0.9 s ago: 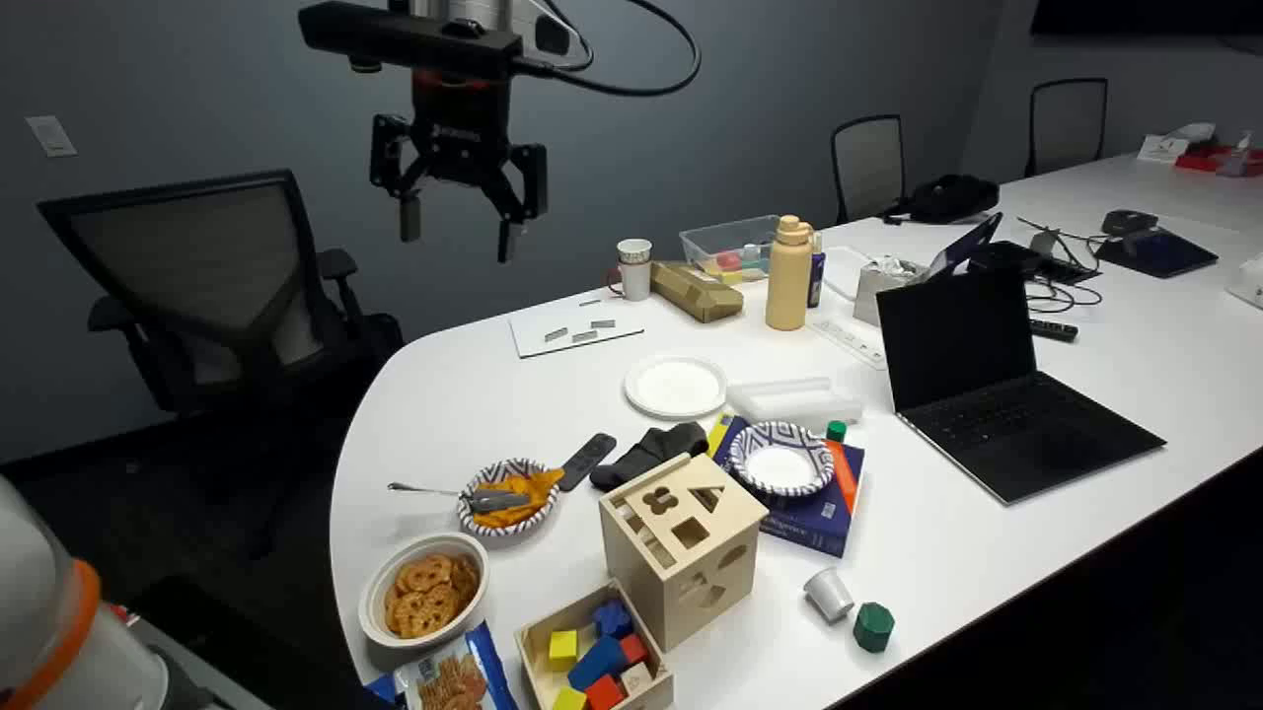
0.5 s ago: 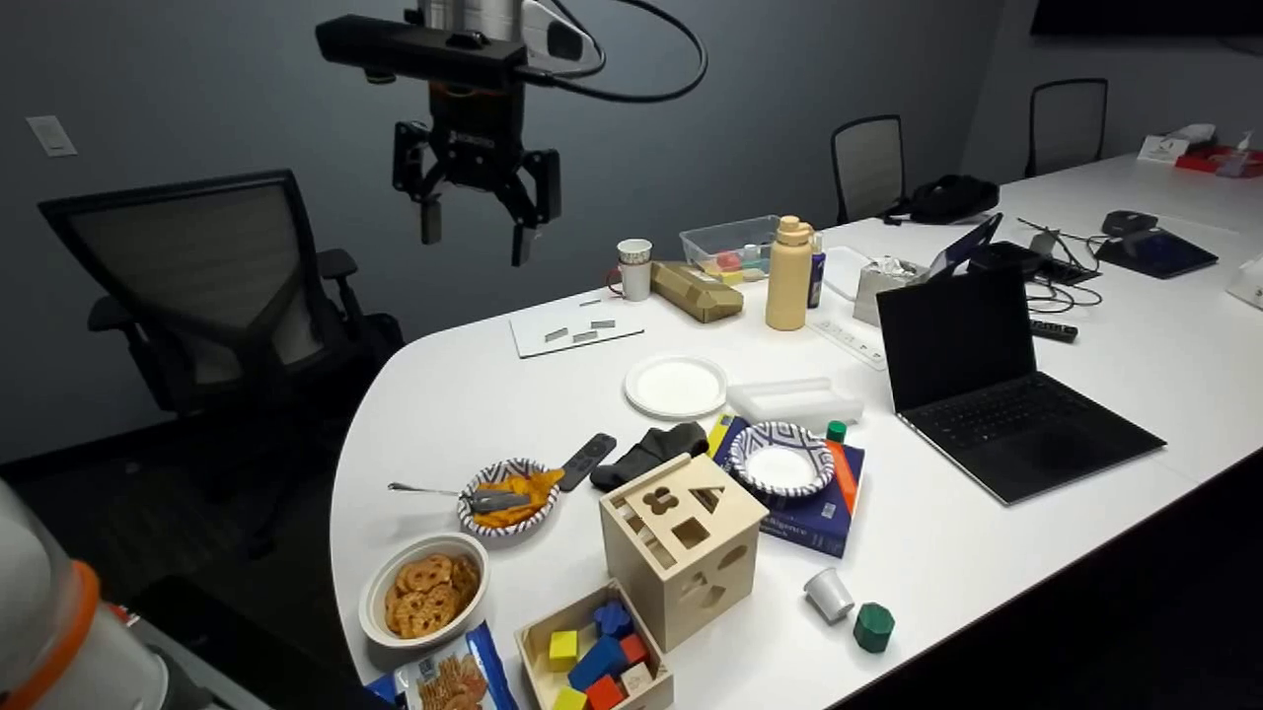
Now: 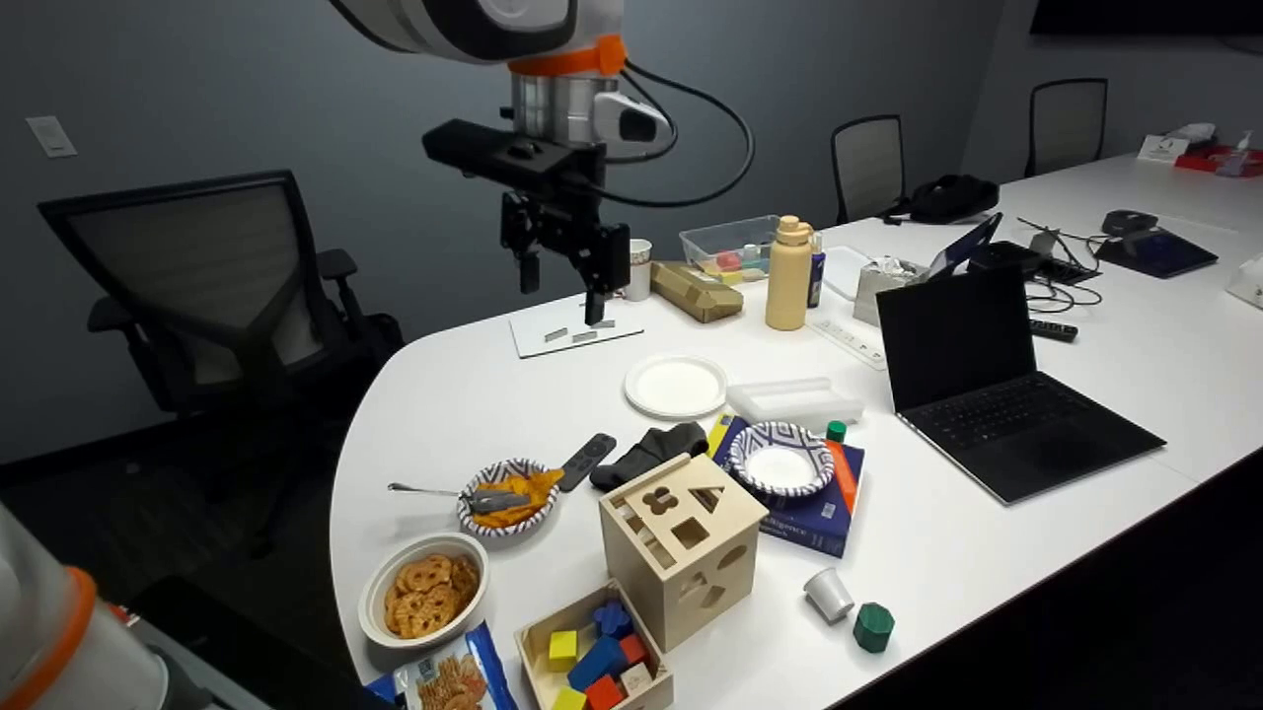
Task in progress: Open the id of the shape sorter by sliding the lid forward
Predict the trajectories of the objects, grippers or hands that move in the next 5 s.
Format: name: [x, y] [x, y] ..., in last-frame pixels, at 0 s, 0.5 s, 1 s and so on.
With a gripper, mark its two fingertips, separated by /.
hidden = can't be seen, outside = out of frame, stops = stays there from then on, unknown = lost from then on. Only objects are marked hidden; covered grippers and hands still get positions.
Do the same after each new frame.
wooden lid with shape cutouts: [693, 507] [693, 507] [693, 507] [693, 507] [693, 507] [693, 507] [693, 507] [693, 507] [699, 504] [710, 503] [720, 495]
gripper: [593, 322]/[533, 295] [655, 388]/[615, 350] [676, 469]/[656, 429] [654, 521]/[648, 484] [638, 534]/[637, 497] [637, 540]/[636, 503] [649, 542]/[646, 505] [662, 546]/[656, 509] [678, 545]/[670, 507] [690, 547]/[680, 508] [703, 541]/[691, 501]

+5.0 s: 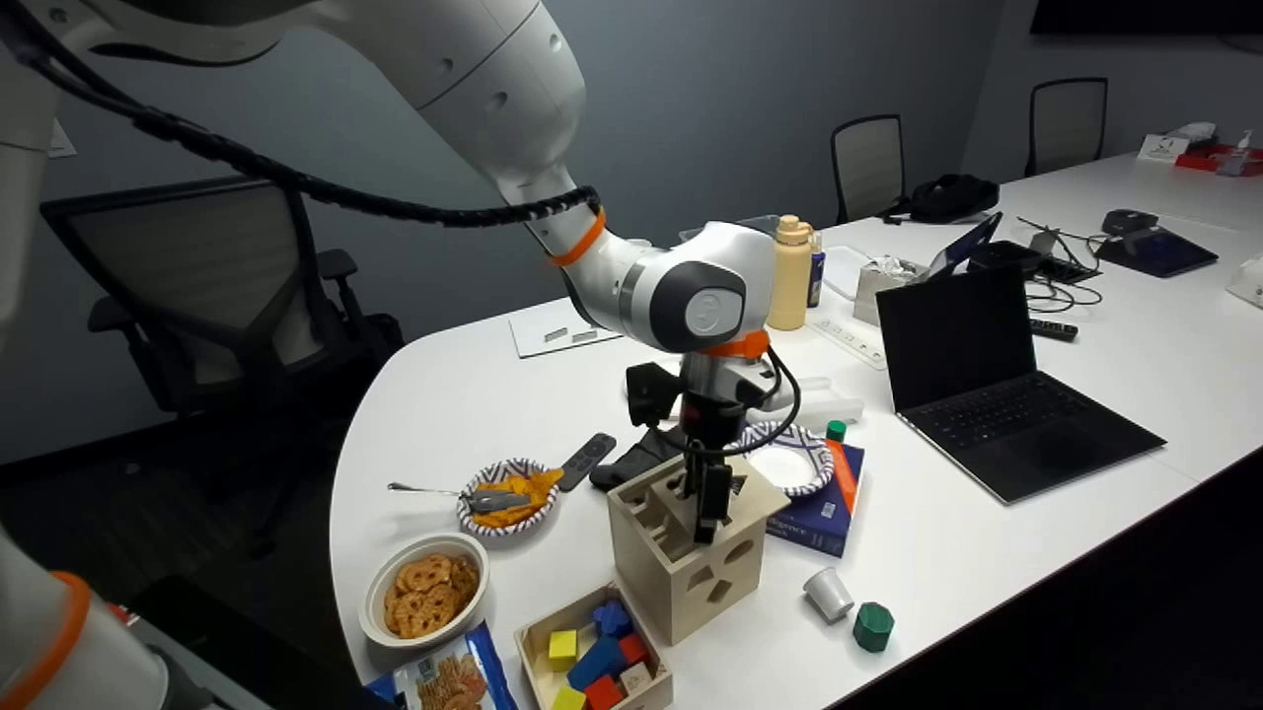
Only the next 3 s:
gripper: [703, 541]/[691, 501] [713, 533]/[699, 494] [722, 527]/[706, 489] [726, 525]/[709, 487] [727, 524]/[709, 486] [730, 516]/[710, 478] [727, 482]/[704, 445]

